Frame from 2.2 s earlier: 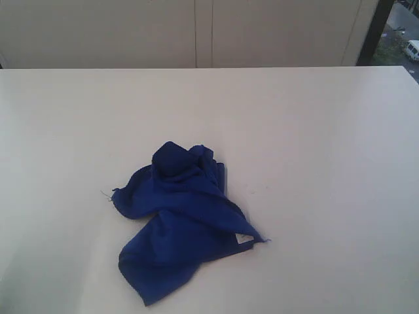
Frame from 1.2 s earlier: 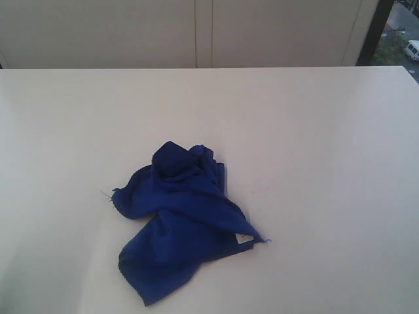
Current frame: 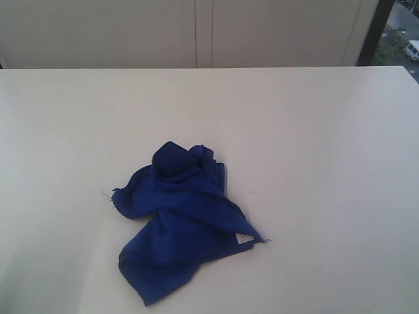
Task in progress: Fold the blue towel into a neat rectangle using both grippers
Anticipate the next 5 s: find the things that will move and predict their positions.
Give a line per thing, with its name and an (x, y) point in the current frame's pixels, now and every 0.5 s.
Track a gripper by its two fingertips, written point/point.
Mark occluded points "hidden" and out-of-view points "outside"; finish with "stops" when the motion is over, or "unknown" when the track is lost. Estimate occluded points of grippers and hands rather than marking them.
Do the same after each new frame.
robot's right gripper: outside outside (386, 123)/(386, 123) (267, 134)/(267, 134) (170, 135)/(170, 135) (138, 141)/(138, 141) (141, 137)/(173, 129) (167, 171)/(180, 160) (211, 162)/(211, 162) (190, 152)/(190, 152) (162, 149)/(187, 164)

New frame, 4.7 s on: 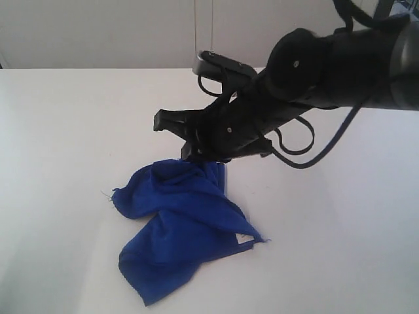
blue towel: (182, 218) (182, 218) (182, 218) (182, 218) (182, 218) (183, 218) (189, 215) (223, 211) stops
robot's right gripper: (182, 156)/(188, 157) (157, 140)/(185, 162) (156, 147)/(179, 171) (156, 150)/(181, 173) (156, 152)/(178, 176) (166, 162)/(166, 163) (261, 132)/(262, 132) (319, 142)/(320, 142) (315, 146)/(316, 146) stops

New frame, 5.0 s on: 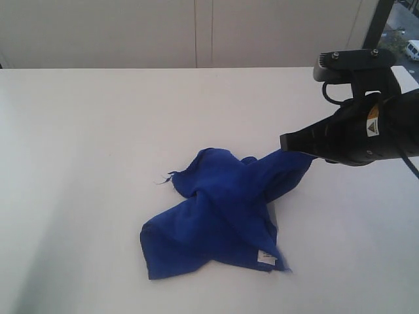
blue towel: (223, 212) (223, 212) (223, 212) (223, 212) (223, 212) (223, 212) (223, 212) (220, 208) (215, 201) (210, 194) (207, 183)
robot's left gripper: outside outside outside (95, 159)/(97, 159) (157, 155)/(159, 155) (165, 165)/(184, 164) (169, 179)/(192, 178) (181, 180)/(184, 180) (171, 154)/(173, 155) (112, 118)/(115, 119) (35, 84)/(38, 85)
robot's right gripper: (315, 146)/(315, 146) (315, 146)/(315, 146) (315, 146)/(315, 146) (315, 146)/(315, 146) (315, 146)/(315, 146) (315, 146)/(315, 146) (315, 146)/(315, 146) (315, 146)/(315, 146) (326, 149)/(327, 149) (366, 148)/(367, 148) (412, 116)/(413, 115)

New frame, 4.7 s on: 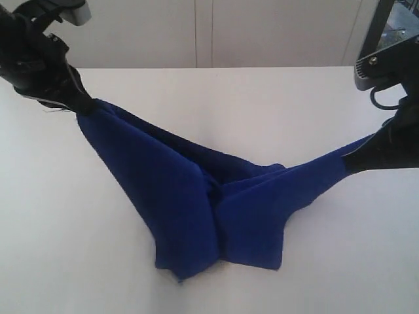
blue towel: (208, 191) (206, 177) (206, 171) (210, 188) (208, 175) (210, 206) (211, 235) (208, 224) (206, 223) (206, 217) (206, 210)
robot's left gripper: (88, 106)/(91, 107) outside outside outside outside outside outside (35, 147)/(39, 147) (56, 145)/(59, 146) (53, 141)/(56, 142) (55, 140)/(58, 140)
robot's right gripper: (387, 142)/(387, 142) outside outside outside outside outside outside (384, 138)/(384, 138) (370, 133)/(371, 133) (363, 133)/(364, 133) (363, 130)/(363, 130)

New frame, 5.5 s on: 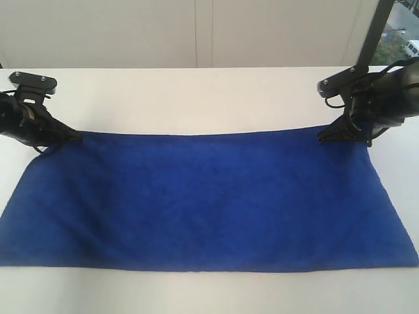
robot's left gripper: (58, 136)/(61, 136) (45, 135)/(73, 137) (33, 121)/(64, 127) (16, 120)/(23, 121) (37, 131)/(39, 131) (41, 162)/(44, 162) (3, 170)/(5, 170) outside outside outside outside
robot's right gripper: (359, 131)/(360, 131) (349, 134)/(370, 127) (375, 129)/(399, 121) (380, 118)/(381, 117) (369, 147)/(369, 147) (375, 166)/(376, 166) (389, 171)/(394, 172) (381, 169)/(403, 171) (379, 167)/(406, 170) (371, 176)/(404, 179) (363, 187)/(395, 190)

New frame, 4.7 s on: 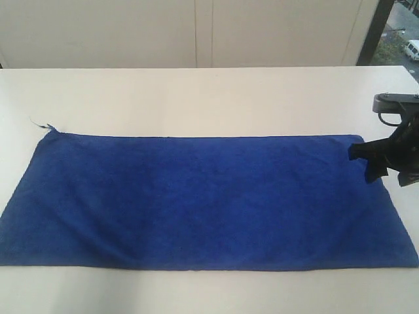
blue towel: (205, 204) (205, 204) (205, 204) (210, 204) (232, 203) (237, 201) (241, 198) (222, 195) (205, 196) (198, 198) (193, 199)
robot's right gripper: (367, 180)/(401, 184) (361, 187)/(393, 190) (366, 188)/(379, 190) (373, 189)/(374, 189) outside outside (370, 111)/(371, 111) (273, 92)/(274, 92) (201, 99)/(202, 100) (132, 144)/(133, 144) (112, 161)/(113, 161)

